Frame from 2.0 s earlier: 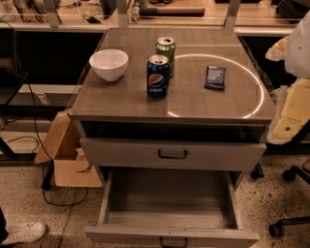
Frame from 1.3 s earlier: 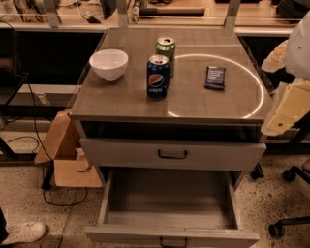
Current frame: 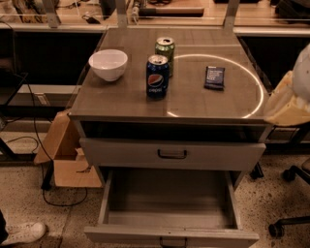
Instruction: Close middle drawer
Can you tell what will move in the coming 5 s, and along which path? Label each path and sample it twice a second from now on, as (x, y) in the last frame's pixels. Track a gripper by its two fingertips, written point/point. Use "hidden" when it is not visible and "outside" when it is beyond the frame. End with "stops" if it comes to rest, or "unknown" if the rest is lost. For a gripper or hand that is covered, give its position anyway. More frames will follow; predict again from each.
robot gripper: (266, 109)/(265, 118) (268, 154)/(267, 163) (268, 174)/(267, 182) (257, 203)/(257, 212) (247, 232)/(246, 242) (247, 237)/(247, 244) (246, 246)/(246, 246) outside outside outside outside

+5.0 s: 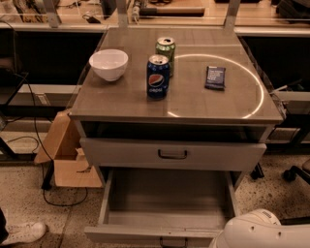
grey drawer with black handle: (171, 204) (171, 204) (171, 201) (171, 197) (171, 195) (171, 194) stops
robot gripper: outside outside (193, 246)/(198, 246) (184, 241)/(189, 246) (177, 232)/(183, 238) (169, 222)/(175, 229) (161, 217)/(168, 223) (174, 221)/(180, 228) (193, 224)/(199, 232) (196, 230)/(202, 237) (196, 231)/(201, 238)

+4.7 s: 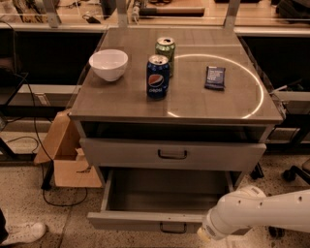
grey drawer with black handle: (171, 194) (171, 190) (171, 186) (171, 183) (172, 180) (171, 177) (171, 175) (171, 173) (171, 171) (171, 170) (171, 167)
robot gripper: (198, 232)/(203, 239) (195, 230)/(200, 237) (192, 228)/(197, 235) (190, 227)/(195, 233) (180, 218)/(185, 225) (177, 214)/(182, 220) (173, 206)/(178, 213) (168, 198)/(173, 205) (167, 196)/(172, 203) (166, 193)/(171, 201) (163, 187)/(168, 195)

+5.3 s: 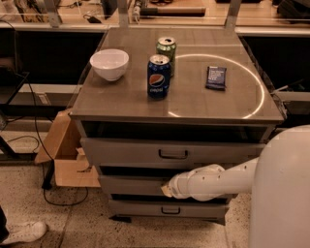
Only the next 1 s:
robot gripper: (161, 187)/(166, 195) (168, 193)/(173, 201) (189, 211)/(194, 220)

